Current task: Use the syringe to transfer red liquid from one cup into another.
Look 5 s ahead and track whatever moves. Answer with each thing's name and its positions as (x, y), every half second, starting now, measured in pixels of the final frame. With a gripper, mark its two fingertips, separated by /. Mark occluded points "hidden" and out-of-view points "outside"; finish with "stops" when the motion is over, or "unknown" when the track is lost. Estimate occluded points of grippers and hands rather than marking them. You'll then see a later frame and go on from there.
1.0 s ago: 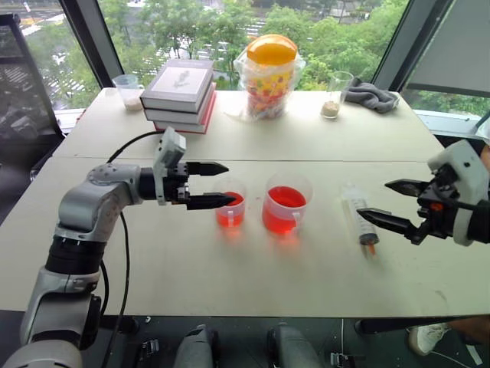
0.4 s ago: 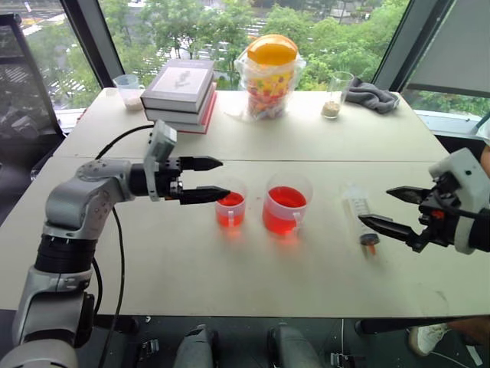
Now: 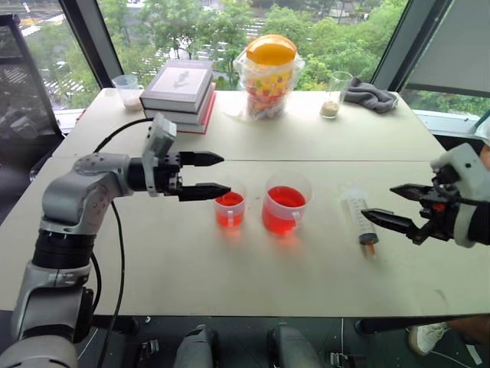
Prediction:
clear plastic syringe: (361, 218) (361, 218) (361, 218) (365, 198) (335, 89) (297, 164) (293, 169) stops
left gripper: (224, 159)/(231, 189) (235, 163)/(241, 192) (235, 168)/(243, 199) (233, 165)/(242, 195) (237, 143)/(244, 173) (256, 122)/(262, 154) (290, 123)/(294, 157) (303, 136)/(307, 164) (308, 141)/(309, 145) (311, 138)/(313, 141) (311, 132)/(312, 138)
right gripper: (361, 212)/(389, 189) (350, 204)/(358, 201) (340, 209)/(352, 205) (343, 185)/(354, 179) (318, 74)/(337, 71) (283, 152)/(305, 144) (280, 164)/(302, 152) (278, 164)/(301, 154) (277, 163)/(300, 154) (280, 163)/(303, 155) (280, 167)/(303, 158)

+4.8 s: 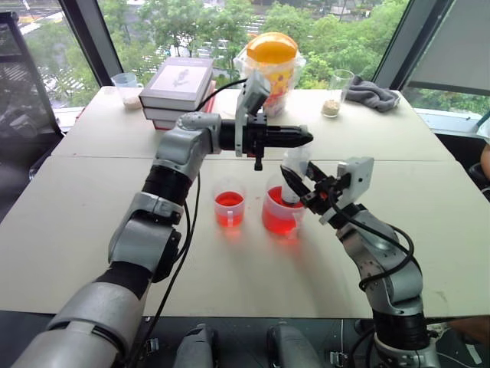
clear plastic syringe: (296, 169) (294, 166) (289, 161) (286, 117) (264, 132) (243, 147) (230, 158) (228, 158) (225, 159) (225, 156) (237, 132)
left gripper: (312, 134)/(313, 138) (309, 128)/(311, 138) (280, 126)/(284, 149) (227, 121)/(234, 142) (225, 113)/(232, 134) (223, 105)/(229, 126) (226, 101)/(230, 121) (228, 105)/(231, 118) (230, 109)/(232, 116) (215, 109)/(221, 125) (201, 120)/(211, 147)
right gripper: (280, 166)/(303, 157) (279, 168)/(302, 159) (273, 162)/(295, 153) (267, 120)/(292, 110) (247, 135)/(270, 123) (226, 149)/(247, 137) (215, 158)/(234, 146) (212, 155)/(232, 143) (209, 152)/(230, 139) (209, 148)/(230, 136) (220, 124)/(242, 115)

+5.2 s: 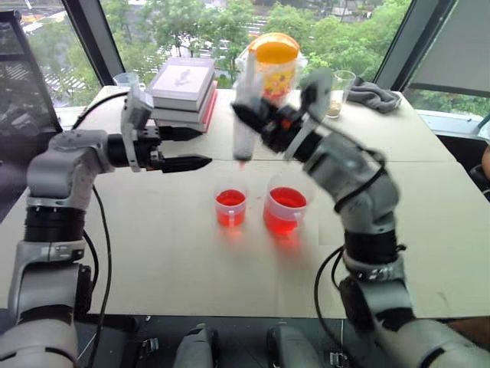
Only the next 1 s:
clear plastic syringe: (247, 111) (362, 169) (364, 219)
left gripper: (203, 133)/(213, 159) (230, 159)/(237, 187) (236, 163)/(243, 192)
right gripper: (231, 104)/(252, 96) (344, 155)/(355, 151) (345, 205)/(357, 199)

